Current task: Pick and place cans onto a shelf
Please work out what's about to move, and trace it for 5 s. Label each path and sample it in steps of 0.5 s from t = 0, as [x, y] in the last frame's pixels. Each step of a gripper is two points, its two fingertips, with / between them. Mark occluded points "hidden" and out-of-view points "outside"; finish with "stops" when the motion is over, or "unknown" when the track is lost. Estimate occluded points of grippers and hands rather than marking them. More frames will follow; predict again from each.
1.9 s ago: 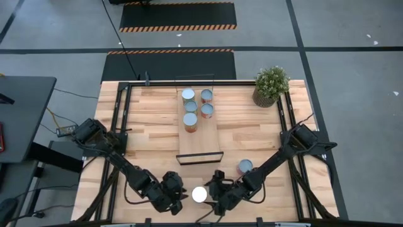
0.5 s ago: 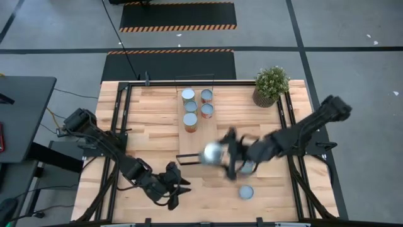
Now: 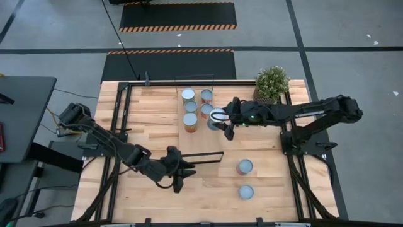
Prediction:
tall teal can with silver lid: [216, 120] [212, 125] [207, 125] [207, 122] stops
robot's left gripper: [195, 168]/[196, 173] [194, 142]/[196, 146] [195, 132]/[197, 136] [196, 134]/[197, 138] [194, 140]/[195, 145] [189, 151]/[190, 156] [187, 152]/[188, 158] [186, 152]/[187, 157] [185, 152]/[186, 157] [176, 139]/[177, 145] [175, 138]/[176, 144]
robot's right gripper: [212, 125]/[216, 112] [208, 129]/[211, 118] [204, 131]/[206, 116] [207, 125]/[209, 110] [213, 126]/[215, 111] [238, 150]/[246, 138] [238, 164]/[249, 156] [241, 172]/[252, 163] [241, 168]/[250, 159] [246, 152]/[252, 142] [230, 139]/[233, 126]

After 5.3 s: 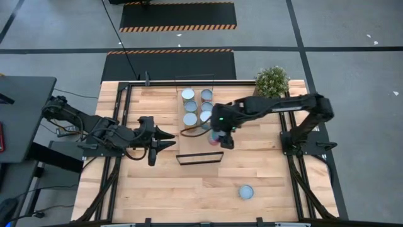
short light-blue can: [246, 192] [246, 192] [246, 192] [246, 192] [246, 192] [246, 192] [246, 192] [247, 192] [242, 187] [239, 169] [234, 152]
robot's left gripper: [175, 137]/[176, 142] [175, 138]/[175, 143] [174, 139]/[175, 144] [174, 139]/[175, 144] [173, 144]/[173, 149] [173, 144]/[173, 149] [171, 145]/[172, 151] [169, 142]/[171, 150] stops
robot's right gripper: [217, 142]/[217, 130] [211, 146]/[211, 134] [211, 147]/[211, 132] [209, 140]/[211, 124] [221, 139]/[225, 124] [243, 192]/[242, 176] [256, 205]/[258, 189] [251, 201]/[251, 185] [243, 197]/[241, 182] [236, 174]/[239, 161] [233, 157]/[234, 145]

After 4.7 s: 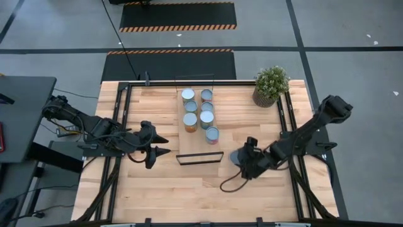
short light-blue can: [237, 158] [232, 149] [220, 148] [220, 149] [232, 147] [244, 149] [244, 151] [244, 151] [243, 151] [242, 149] [240, 146]
robot's left gripper: [169, 142]/[171, 151] [169, 135]/[172, 144] [171, 132]/[174, 140] [171, 132]/[174, 140] [171, 133]/[174, 141] [171, 137]/[174, 145] [171, 137]/[174, 145] [171, 137]/[173, 146] [170, 141]/[172, 149] [172, 139]/[175, 146] [190, 139]/[192, 149]
robot's right gripper: [235, 164]/[237, 151] [231, 155]/[232, 143] [220, 154]/[219, 142] [219, 156]/[218, 142] [219, 153]/[218, 140] [233, 150]/[234, 137] [251, 150]/[251, 136] [248, 160]/[246, 145] [245, 160]/[244, 148] [245, 150]/[246, 138] [243, 150]/[249, 142]

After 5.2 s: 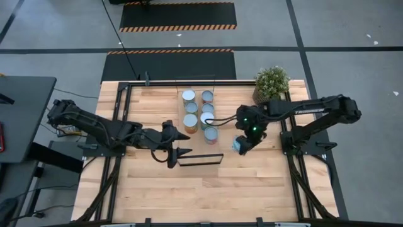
short light-blue can: [239, 145] [235, 149] [259, 161] [273, 165] [273, 165] [271, 164] [271, 164] [271, 164] hidden hidden hidden
robot's right gripper: [240, 154]/[247, 150] [234, 154]/[242, 157] [256, 167]/[266, 166] [272, 172]/[282, 167] [269, 171]/[281, 164] [263, 159]/[271, 150] [271, 162]/[280, 152] [280, 176]/[283, 162] [271, 178]/[276, 165] [263, 177]/[267, 166] [258, 175]/[262, 162]

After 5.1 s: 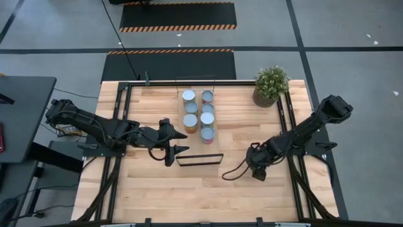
short light-blue can: hidden [258, 160] [248, 151] [237, 143] [220, 149] [210, 151] [209, 154] [207, 157] stops
robot's left gripper: [187, 137]/[189, 147] [187, 136]/[189, 147] [185, 135]/[187, 145] [182, 133]/[184, 143] [182, 132]/[184, 142] [182, 132]/[184, 142] [182, 132]/[184, 142] [182, 133]/[183, 144] [181, 152]/[180, 163] [183, 160]/[184, 172] [185, 158]/[186, 169]
robot's right gripper: [257, 174]/[261, 161] [251, 167]/[255, 156] [246, 160]/[250, 149] [227, 143]/[236, 138] [212, 148]/[222, 146] [201, 149]/[212, 147] [201, 149]/[213, 147] [203, 146]/[215, 143] [208, 138]/[219, 134] [216, 179]/[217, 165] [204, 188]/[208, 174]

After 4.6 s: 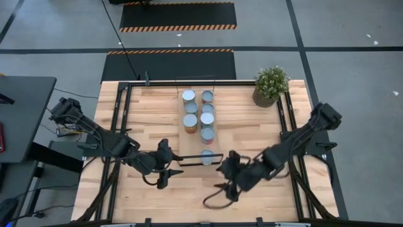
short light-blue can: [207, 158] [207, 158] [207, 157] [208, 153] [209, 152] [209, 149] [210, 146] stops
robot's left gripper: [183, 160]/[184, 171] [185, 159]/[186, 169] [184, 160]/[185, 171] [184, 161]/[185, 171] [184, 163]/[184, 174] [183, 164]/[184, 174] [183, 166]/[184, 176] [183, 166]/[184, 176] [180, 168]/[180, 178] [176, 169]/[177, 179] [177, 168]/[177, 179]
robot's right gripper: [215, 185]/[216, 170] [204, 188]/[207, 174] [201, 177]/[206, 164] [199, 178]/[203, 165] [202, 171]/[208, 159] [202, 163]/[208, 152] [205, 172]/[211, 159] [207, 172]/[208, 171] [205, 162]/[205, 161] [208, 159]/[208, 159] [209, 160]/[209, 160]

